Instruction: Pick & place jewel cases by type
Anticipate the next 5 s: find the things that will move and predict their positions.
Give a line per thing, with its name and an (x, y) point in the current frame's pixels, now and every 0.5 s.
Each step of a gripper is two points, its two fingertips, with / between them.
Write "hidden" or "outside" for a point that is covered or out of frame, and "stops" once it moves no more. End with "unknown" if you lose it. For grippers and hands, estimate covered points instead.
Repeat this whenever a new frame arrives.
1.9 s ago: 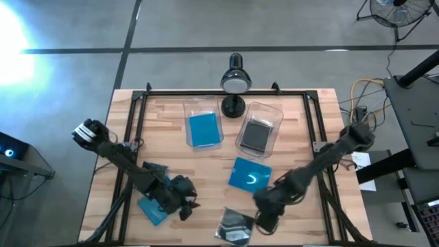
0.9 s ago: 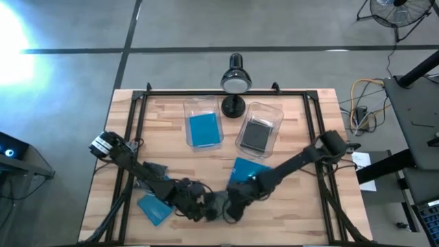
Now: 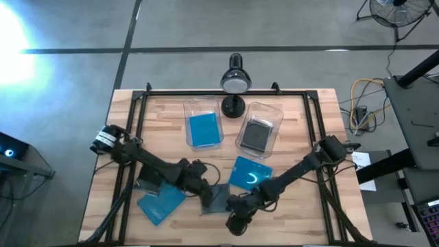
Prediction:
black jewel case: (215, 199) (215, 199) (217, 202) (226, 209) (232, 216) (232, 219) (225, 216) (228, 217) (234, 224) (237, 227) (236, 228)
robot's left gripper: (200, 173)/(206, 180) (202, 182)/(207, 189) (205, 192)/(209, 200) (215, 201)/(218, 208) (220, 219)/(221, 223) (228, 221)/(228, 225) (213, 201)/(218, 207) (213, 211)/(219, 216) (222, 218)/(226, 224) (232, 225)/(234, 230) (235, 225)/(236, 230)
robot's right gripper: (231, 229)/(232, 228) (225, 215)/(227, 214) (228, 219)/(231, 217) (235, 228)/(237, 225) (242, 235)/(244, 232) (239, 232)/(240, 229) (241, 233)/(242, 229) (239, 234)/(241, 230) (245, 237)/(246, 234) (243, 233)/(244, 230) (238, 232)/(238, 229)

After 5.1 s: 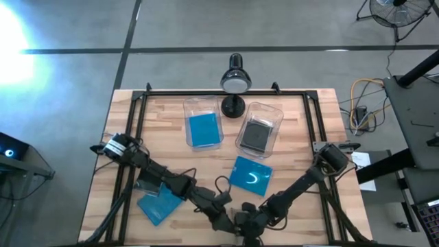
black jewel case: (236, 228) (230, 226) (224, 224) (191, 217) (191, 217) (199, 209) (206, 202) (208, 200) (208, 200) (211, 200) (206, 201)
robot's left gripper: (235, 225)/(237, 230) (235, 225)/(236, 230) (232, 214)/(231, 223) (206, 190)/(205, 201) (203, 200)/(200, 210) (209, 199)/(207, 209) (221, 179)/(222, 188) (206, 185)/(208, 196) (190, 185)/(195, 193) (197, 196)/(202, 204) (192, 208)/(195, 217)
robot's right gripper: (235, 230)/(235, 227) (233, 227)/(233, 224) (235, 230)/(235, 226) (234, 229)/(234, 226) (232, 227)/(232, 224) (232, 226)/(232, 223) (237, 225)/(238, 222) (238, 224)/(238, 221) (227, 224)/(229, 220) (220, 212)/(224, 208) (217, 203)/(222, 200)

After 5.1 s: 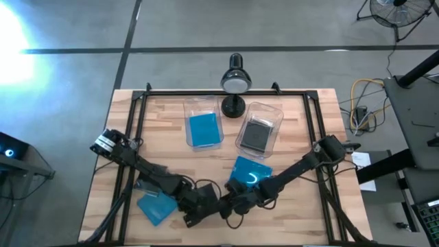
black jewel case: (204, 201) (204, 202) (208, 197) (216, 183) (238, 156) (256, 136) stops
robot's left gripper: (190, 212)/(194, 220) (196, 212)/(199, 220) (199, 210)/(203, 218) (208, 204)/(211, 214) (206, 203)/(209, 213) (209, 199)/(213, 208) (208, 205)/(212, 214) (206, 205)/(209, 214) (174, 201)/(180, 209) (183, 192)/(189, 198) (197, 196)/(202, 203)
robot's right gripper: (216, 203)/(220, 199) (211, 212)/(214, 207) (212, 212)/(216, 209) (218, 206)/(219, 206) (247, 158)/(247, 158) (265, 137)/(265, 137) (271, 116)/(274, 109) (266, 110)/(274, 101) (248, 179)/(251, 169) (237, 193)/(241, 184) (237, 194)/(242, 185)

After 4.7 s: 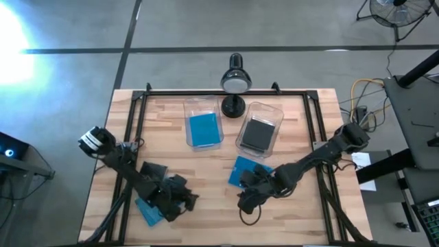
blue jewel case: (158, 202) (158, 202) (165, 202) (195, 193) (195, 193) (197, 200) (199, 206) (202, 207) (205, 208) (203, 207) (198, 204)
black jewel case: (151, 178) (151, 178) (154, 177) (163, 169) stops
robot's left gripper: (193, 191)/(199, 195) (178, 192)/(183, 201) (181, 200)/(187, 207) (212, 186)/(218, 193) (212, 182)/(217, 189) (184, 174)/(190, 182) (193, 191)/(199, 197) (182, 207)/(187, 214) (187, 215)/(192, 223) (192, 218)/(196, 225) (193, 215)/(197, 223)
robot's right gripper: (237, 195)/(242, 186) (238, 194)/(242, 185) (238, 194)/(242, 185) (239, 196)/(243, 188) (237, 197)/(242, 189) (222, 211)/(228, 206) (214, 212)/(220, 207) (215, 199)/(222, 195) (215, 206)/(223, 203) (213, 209)/(220, 205) (206, 211)/(211, 205)

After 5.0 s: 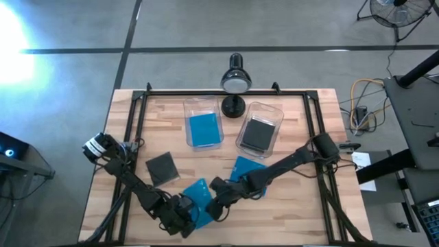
blue jewel case: (198, 204) (202, 195) (203, 174) (203, 151) (204, 128) stops
black jewel case: (163, 169) (163, 169) (163, 169) (163, 169) (163, 169) (163, 169) (174, 171) (185, 173) (185, 173) (186, 175) (197, 190)
robot's left gripper: (193, 215)/(197, 223) (195, 210)/(200, 218) (190, 217)/(194, 224) (193, 214)/(197, 220) (186, 194)/(190, 200) (161, 167)/(169, 173) (166, 168)/(175, 171) (191, 162)/(199, 166) (165, 147)/(174, 150) (162, 153)/(171, 155) (174, 174)/(182, 178)
robot's right gripper: (206, 211)/(211, 205) (208, 206)/(210, 204) (207, 141)/(207, 141) (200, 133)/(204, 133) (217, 138)/(223, 132) (225, 175)/(231, 167) (224, 176)/(230, 169) (222, 184)/(228, 177) (210, 197)/(215, 190) (211, 199)/(217, 193) (217, 213)/(222, 207)

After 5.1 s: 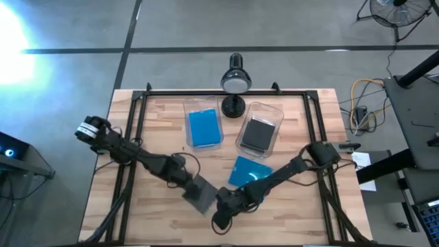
black jewel case: (200, 194) (203, 195) (205, 196) (188, 193) (186, 188) (188, 188) (190, 189) (191, 189) (190, 191) (185, 193) (182, 193)
robot's left gripper: (176, 177)/(183, 181) (182, 197)/(188, 202) (187, 205)/(193, 212) (188, 211)/(193, 218) (180, 202)/(186, 210) (172, 189)/(180, 193) (177, 193)/(184, 198) (178, 195)/(185, 199) (176, 196)/(183, 200) (175, 205)/(182, 209) (177, 206)/(184, 210)
robot's right gripper: (218, 217)/(224, 210) (215, 209)/(222, 205) (208, 200)/(215, 199) (200, 197)/(206, 194) (203, 196)/(209, 193) (203, 200)/(210, 197) (199, 196)/(206, 194) (200, 195)/(207, 193) (197, 199)/(204, 195) (191, 193)/(197, 189) (189, 200)/(194, 197)

